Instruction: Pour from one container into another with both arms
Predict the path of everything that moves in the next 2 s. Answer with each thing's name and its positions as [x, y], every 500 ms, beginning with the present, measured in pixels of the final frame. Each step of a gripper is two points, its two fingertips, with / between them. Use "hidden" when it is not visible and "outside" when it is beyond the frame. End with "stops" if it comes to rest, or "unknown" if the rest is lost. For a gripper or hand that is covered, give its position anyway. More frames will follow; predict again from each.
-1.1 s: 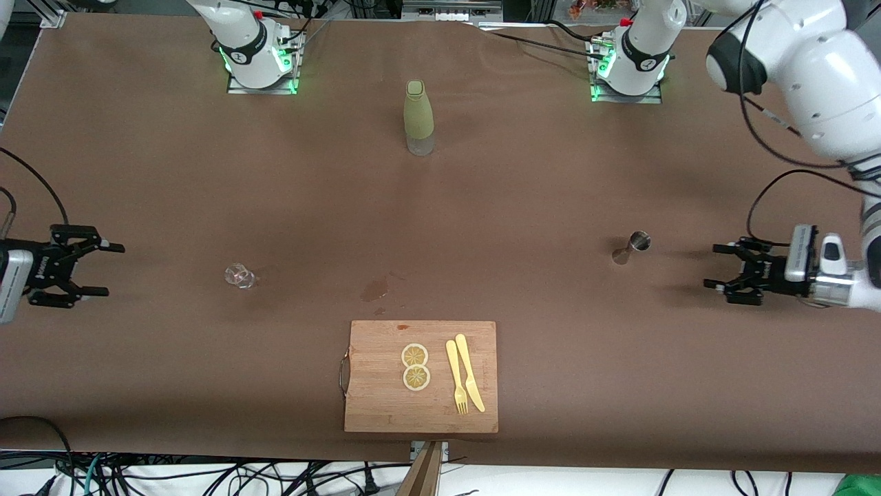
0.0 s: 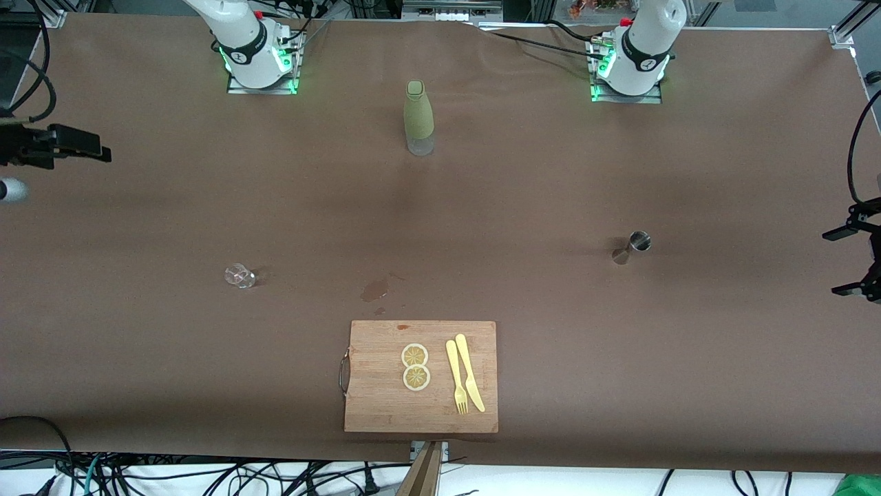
robot's left gripper: [827, 241]/[837, 292] [831, 218]/[870, 269] [785, 206]/[837, 247] [743, 191]/[800, 214] [715, 173]/[770, 183]
robot's right gripper: [52, 162]/[105, 156] [46, 151]/[102, 145] [20, 139]/[80, 138] [34, 141]/[94, 142] [33, 143]/[92, 144]

